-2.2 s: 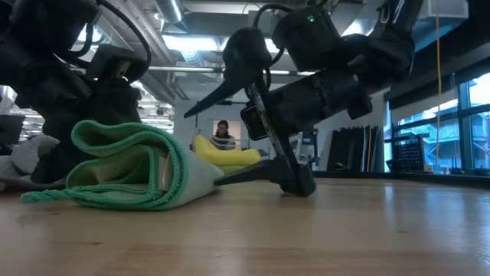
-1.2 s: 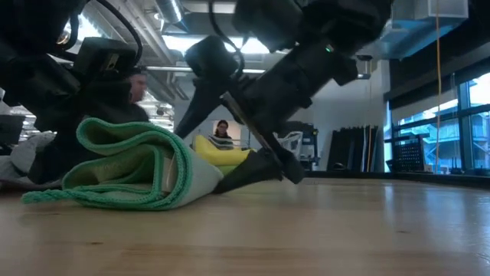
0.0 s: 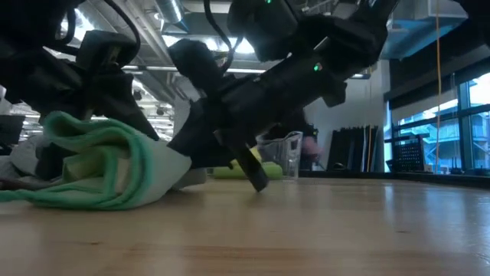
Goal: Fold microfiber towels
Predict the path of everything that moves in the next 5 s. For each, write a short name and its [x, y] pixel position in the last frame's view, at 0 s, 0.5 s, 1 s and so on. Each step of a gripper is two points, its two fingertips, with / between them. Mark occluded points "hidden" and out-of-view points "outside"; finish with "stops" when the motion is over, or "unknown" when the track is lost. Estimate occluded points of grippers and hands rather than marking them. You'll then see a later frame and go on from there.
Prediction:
light green microfiber towel: [109, 164] [174, 157] [243, 130] [264, 105] [276, 105] [266, 117] [256, 141] [245, 149] stops
robot's left gripper: [138, 173]/[156, 142] [164, 118]/[175, 87] [152, 64]/[162, 35] [163, 71]/[176, 45] [162, 70]/[175, 44] [162, 69]/[175, 44] [160, 65]/[175, 47] [165, 64]/[180, 48] [163, 62]/[178, 44] stops
robot's right gripper: [167, 189]/[170, 192] [218, 175]/[220, 176] [249, 113]/[250, 113] [266, 60]/[266, 60] [274, 87]/[273, 87] [270, 102]/[269, 102] [258, 133]/[257, 133] [244, 136]/[240, 134] [244, 145]/[238, 137] [241, 141]/[232, 130] [244, 113]/[238, 100]

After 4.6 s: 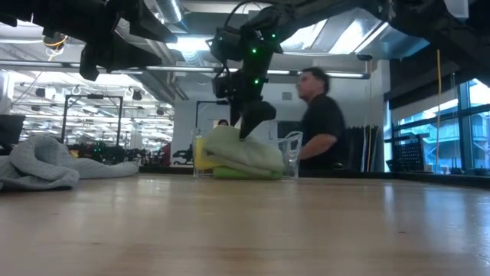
robot's left gripper: [164, 61]/[178, 42] [164, 60]/[178, 42] [165, 60]/[179, 41] [165, 59]/[179, 40] [165, 59]/[179, 41] [165, 59]/[179, 41] [165, 58]/[179, 42] [161, 65]/[176, 55] [164, 63]/[178, 54] [174, 57]/[189, 46] [174, 64]/[191, 55]
robot's right gripper: [243, 138]/[234, 126] [236, 102]/[232, 93] [239, 83]/[238, 88] [233, 128]/[233, 129] [224, 147]/[224, 147] [225, 126]/[225, 127] [223, 56]/[221, 59] [202, 43]/[202, 44] [268, 44]/[268, 44] [321, 58]/[321, 58] [339, 70]/[339, 71]

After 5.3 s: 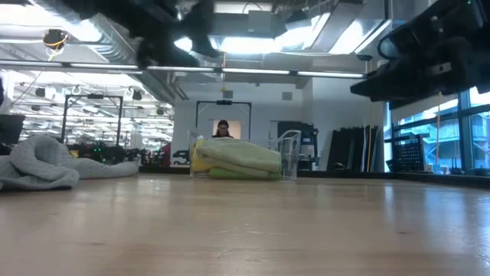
gray waffle-weave towel: [54, 166] [54, 166] [54, 166] [54, 166] [54, 165] [55, 160] [67, 147] [119, 112] [164, 118] [178, 131] [188, 133]
robot's left gripper: [198, 64]/[216, 56] [166, 73]/[178, 71] [132, 123]/[143, 123] [135, 166]/[145, 165] [121, 172]/[131, 171] [105, 162]/[107, 161] [110, 97]/[110, 97] outside outside outside outside
robot's right gripper: [353, 83]/[352, 83] [368, 84]/[366, 86] [394, 75]/[390, 77] [398, 89]/[394, 91] [401, 95]/[397, 97] [395, 103]/[391, 104] [390, 122]/[388, 123] [380, 55]/[376, 57] outside outside outside

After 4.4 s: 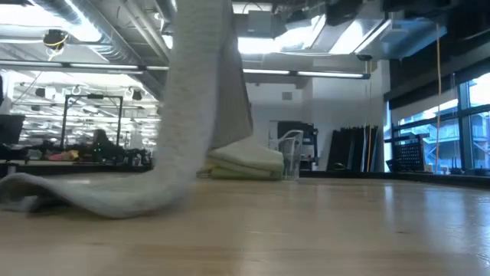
gray waffle-weave towel: [176, 130] [186, 132] [195, 134] [216, 143] [213, 146] [209, 147] [214, 146] [214, 148] [232, 136] [271, 109] [306, 103]
robot's right gripper: outside outside outside outside outside outside/[263, 6] [279, 36]/[269, 43] [281, 72]/[278, 73] [273, 77]/[273, 77] outside [413, 32]/[412, 33]

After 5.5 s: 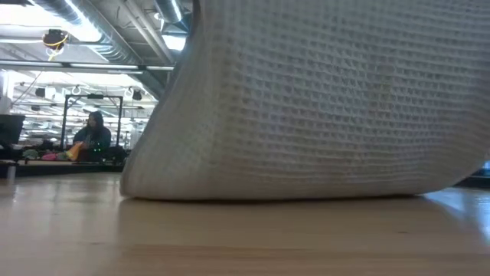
gray waffle-weave towel: [318, 101] [291, 119] [247, 159] [253, 170] [258, 167] [241, 177] [226, 181] [226, 181] [207, 180] stops
robot's left gripper: outside outside [142, 77]/[142, 77] [142, 135]/[142, 135] [157, 136]/[157, 136] [150, 136]/[151, 138] [132, 126]/[133, 129] [132, 124]/[134, 128] [113, 117]/[113, 120] [133, 120]/[135, 123] [140, 123]/[142, 126]
robot's right gripper: outside [434, 39]/[433, 39] [377, 125]/[376, 125] [356, 153]/[355, 153] [354, 156]/[353, 156] [363, 161]/[355, 158] [354, 159]/[346, 152] [421, 175]/[402, 176] [470, 124]/[446, 144] [461, 148]/[437, 163] [466, 167]/[440, 177]

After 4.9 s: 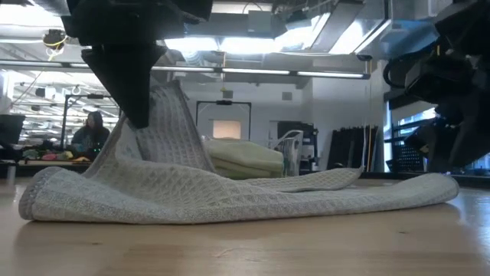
gray waffle-weave towel: [208, 180] [207, 181] [207, 183] [211, 186] [218, 188] [224, 191] [229, 193] [232, 193] [249, 188] [276, 184] [278, 188]
robot's left gripper: [138, 122]/[140, 125] [134, 123]/[135, 126] [105, 124]/[105, 127] [62, 115]/[58, 128] outside outside/[27, 189] [59, 199]/[109, 181] [62, 215]/[110, 198] [87, 80]/[97, 71] [69, 66]/[79, 53] [35, 212]/[62, 204]
robot's right gripper: [463, 156]/[438, 169] [470, 183]/[441, 193] [450, 204]/[448, 205] [453, 208]/[451, 209] [453, 206]/[451, 206] [453, 206]/[451, 206] [453, 206]/[450, 206] [452, 205]/[450, 205] [453, 123]/[452, 123] [456, 116]/[454, 117] [455, 121]/[453, 122]

